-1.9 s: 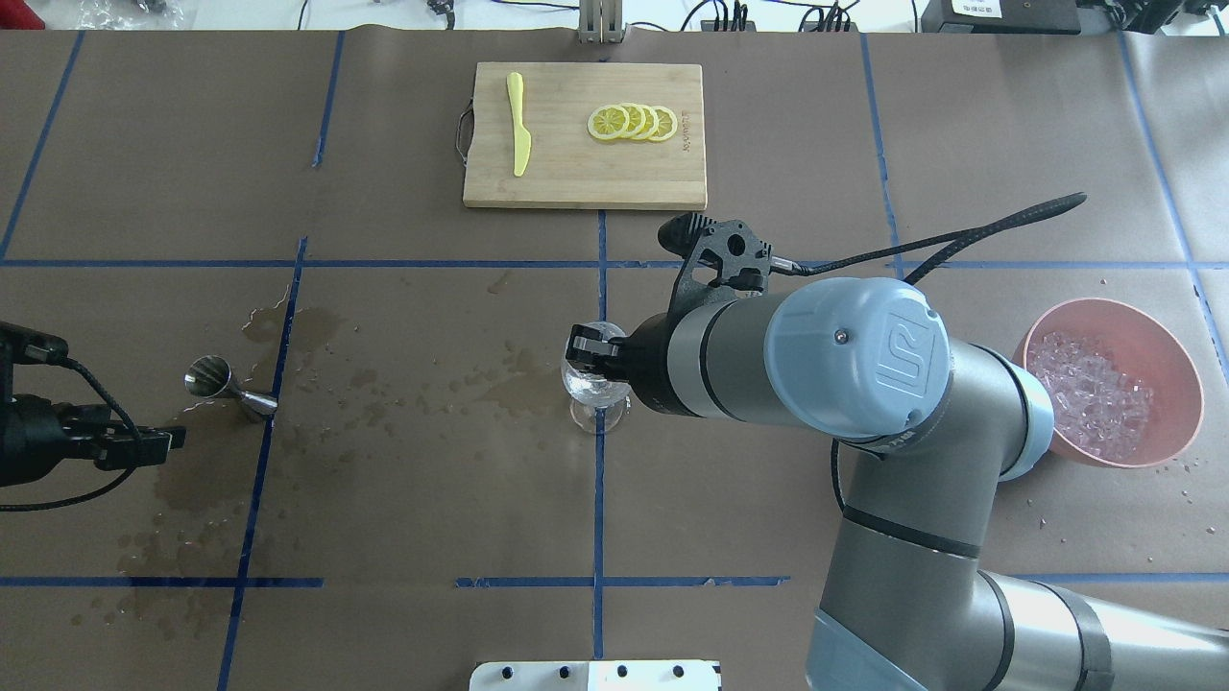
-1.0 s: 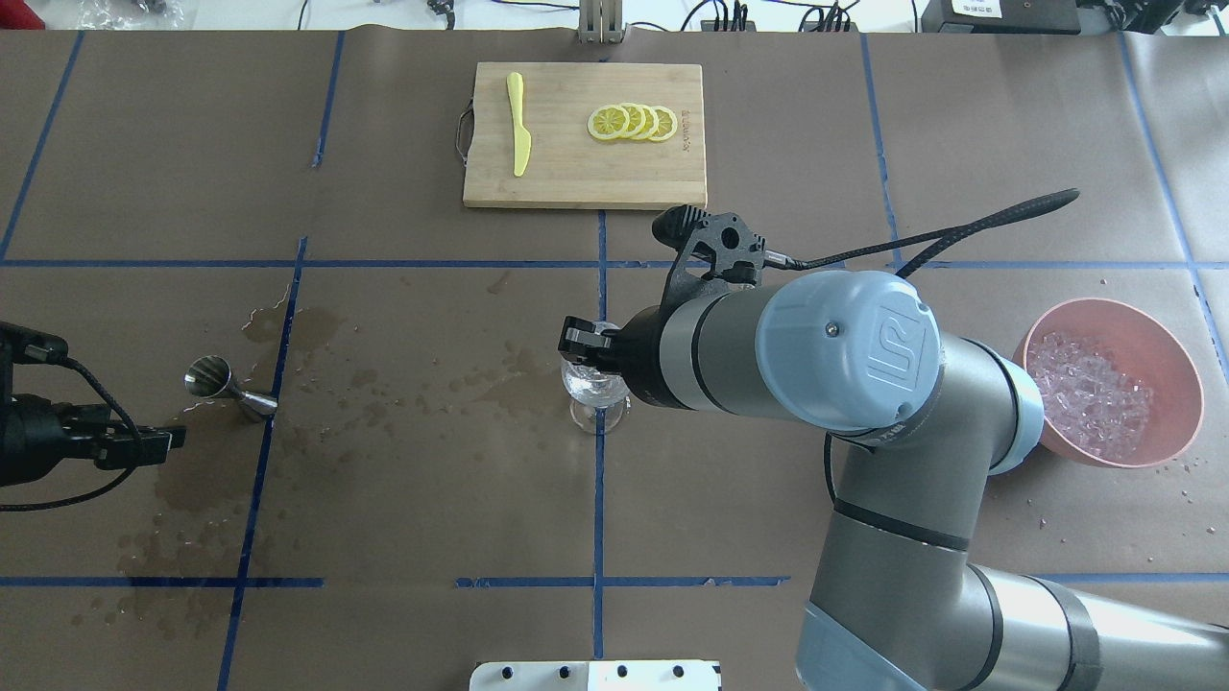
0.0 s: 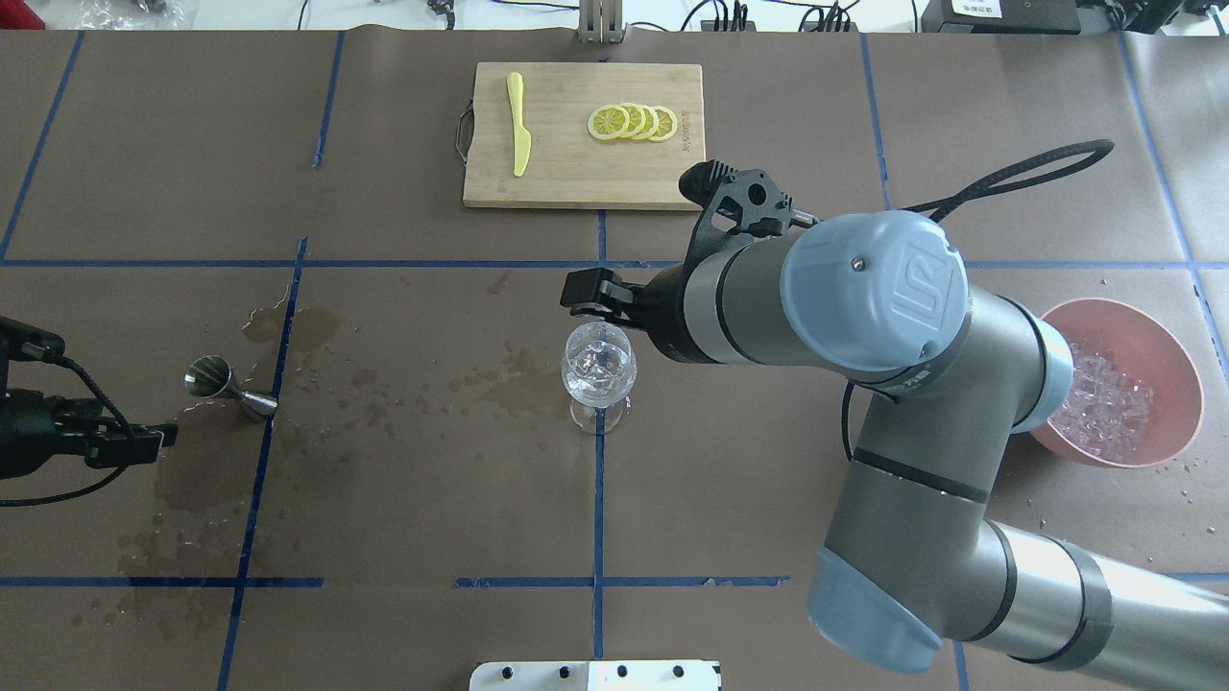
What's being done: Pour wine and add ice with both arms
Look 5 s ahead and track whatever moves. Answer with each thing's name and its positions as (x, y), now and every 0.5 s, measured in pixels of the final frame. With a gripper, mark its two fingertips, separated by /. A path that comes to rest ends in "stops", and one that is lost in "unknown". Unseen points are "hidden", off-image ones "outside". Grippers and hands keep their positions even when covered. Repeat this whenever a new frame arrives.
robot's left gripper: (103, 409)/(172, 434) (31, 365)/(95, 400) outside outside outside outside outside outside stops
robot's right gripper: (578, 307)/(661, 336) (688, 240)/(772, 263) (860, 239)/(950, 230) (1095, 245)/(1183, 217) outside outside outside outside outside outside outside

